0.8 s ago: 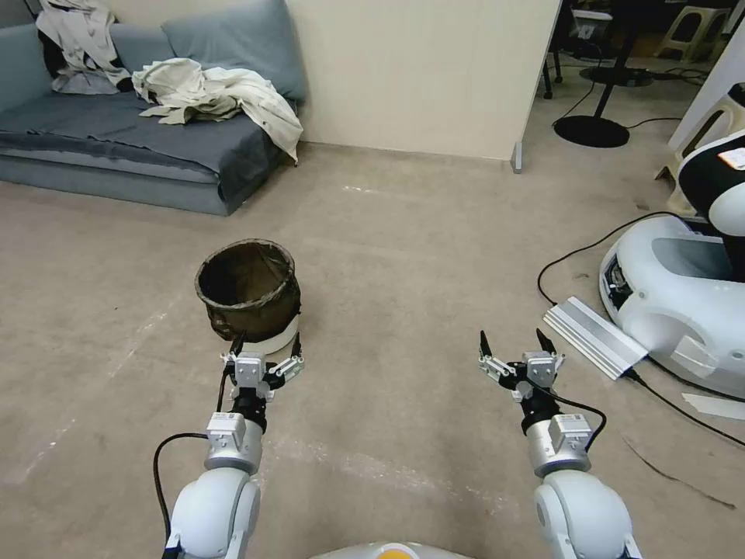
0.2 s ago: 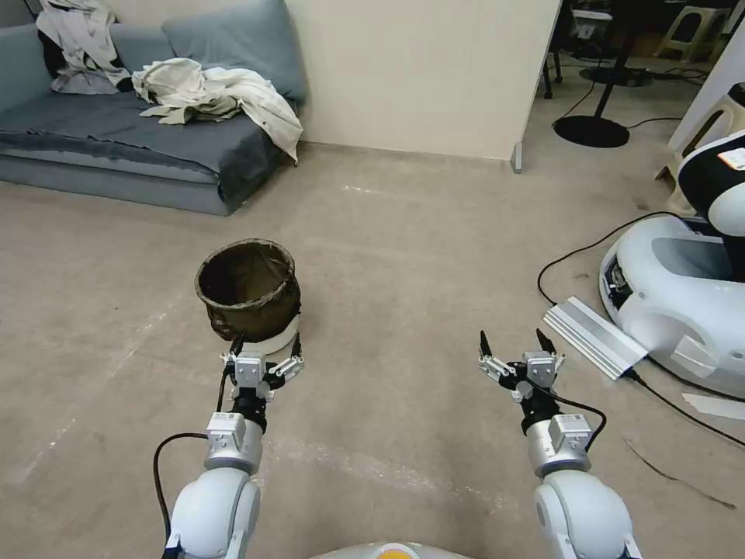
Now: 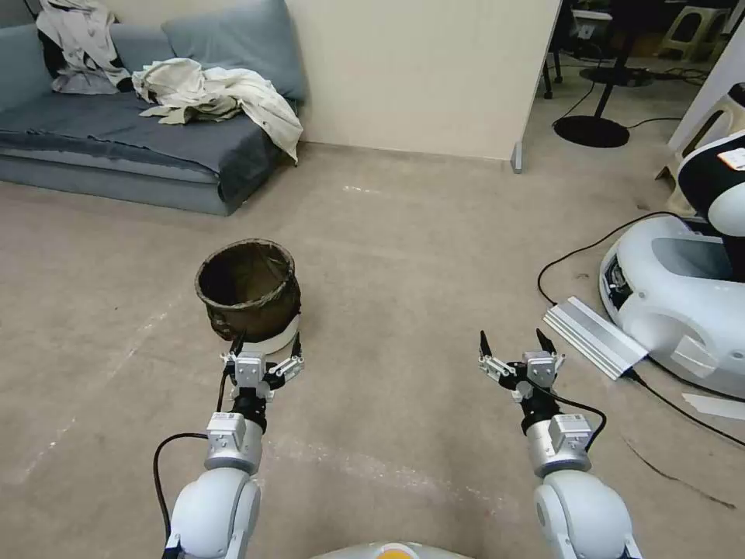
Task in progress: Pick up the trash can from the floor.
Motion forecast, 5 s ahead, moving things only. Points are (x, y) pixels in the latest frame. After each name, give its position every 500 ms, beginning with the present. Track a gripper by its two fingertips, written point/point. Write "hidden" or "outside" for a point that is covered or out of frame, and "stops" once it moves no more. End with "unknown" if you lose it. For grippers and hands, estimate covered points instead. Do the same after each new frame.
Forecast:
white trash can with dark liner: (250, 296) (250, 296) (250, 296) (258, 293) (291, 286) (322, 281) (326, 281) (329, 287) (326, 306) (324, 330) (322, 349)
robot's left gripper: (247, 330)/(300, 332) (248, 305)/(304, 300) (228, 310)/(285, 305) (227, 315)/(285, 309) (224, 317)/(282, 310) (221, 318)/(279, 310) (219, 319)/(277, 311) (218, 319)/(276, 311) (220, 319)/(278, 311) (221, 318)/(278, 310) (219, 317)/(273, 306)
robot's right gripper: (538, 326)/(483, 328) (583, 313)/(520, 308) (589, 301)/(526, 299) (585, 301)/(523, 299) (581, 301)/(520, 299) (577, 299)/(516, 298) (572, 298)/(512, 298) (563, 297)/(505, 301) (560, 298)/(503, 301) (558, 298)/(501, 301) (554, 294)/(497, 298)

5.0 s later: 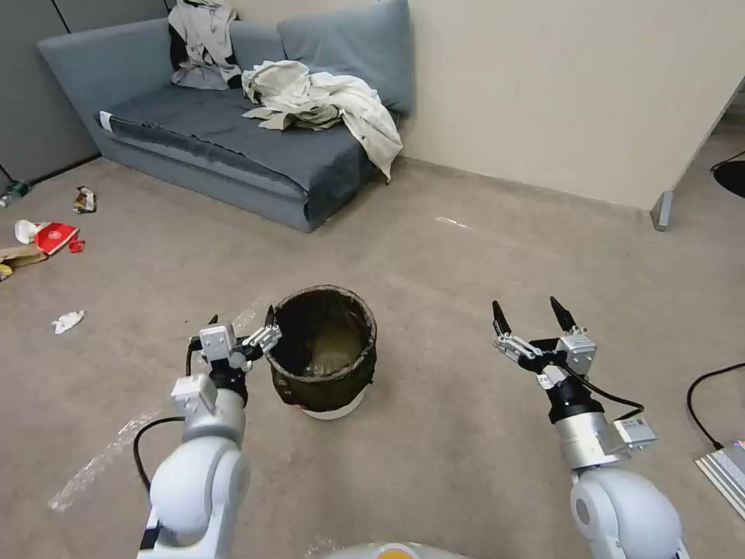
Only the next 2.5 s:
robot's left gripper: (219, 317)/(273, 306) (252, 347)/(295, 331) (266, 351)/(299, 338) (278, 349)/(288, 345) (278, 338)/(278, 338) (263, 325)/(263, 324)

